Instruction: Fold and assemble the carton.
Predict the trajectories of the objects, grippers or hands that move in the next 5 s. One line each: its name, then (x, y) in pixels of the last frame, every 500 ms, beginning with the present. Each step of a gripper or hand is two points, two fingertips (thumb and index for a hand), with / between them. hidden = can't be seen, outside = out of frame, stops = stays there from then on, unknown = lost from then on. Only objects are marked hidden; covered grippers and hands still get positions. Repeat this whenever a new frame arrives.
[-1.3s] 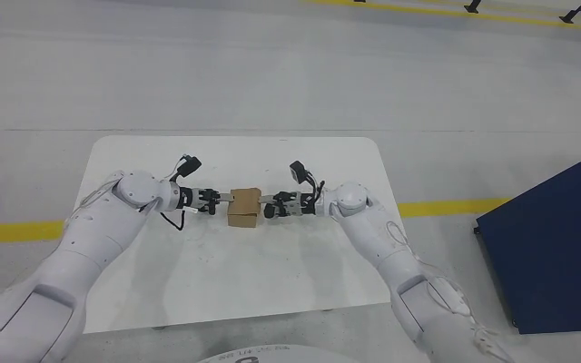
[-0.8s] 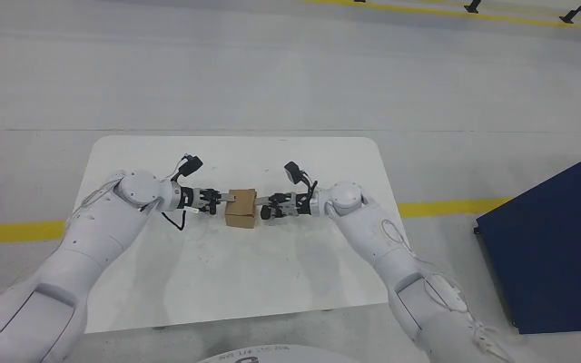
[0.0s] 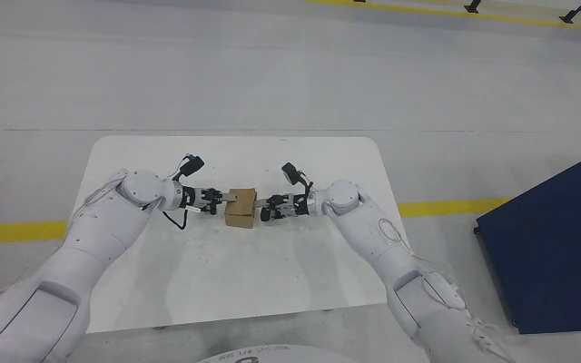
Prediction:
robot's left gripper: (216, 206)/(237, 197) (215, 208)/(237, 199) (215, 207)/(237, 198) (215, 207)/(238, 198) (215, 207)/(237, 198) (214, 206)/(237, 197) (215, 206)/(237, 197) (206, 197)/(229, 184) (184, 185)/(197, 171) stops
robot's right gripper: (252, 202)/(261, 214) (251, 202)/(261, 214) (260, 191)/(267, 204) (253, 200)/(262, 211) (258, 191)/(265, 208) (249, 202)/(258, 213) (249, 194)/(259, 209) (255, 188)/(264, 204) (248, 193)/(250, 194) (242, 197)/(243, 197) (237, 193)/(237, 194)

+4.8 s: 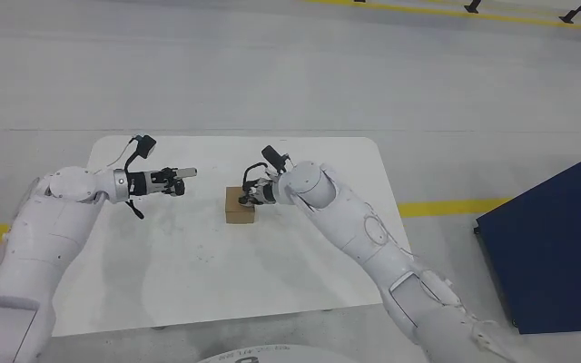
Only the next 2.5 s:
robot's right gripper: (239, 194)/(239, 194) (237, 200)/(237, 200) (256, 190)/(257, 190) (247, 199)/(247, 200) (257, 178)/(257, 179) (267, 159)/(276, 186)

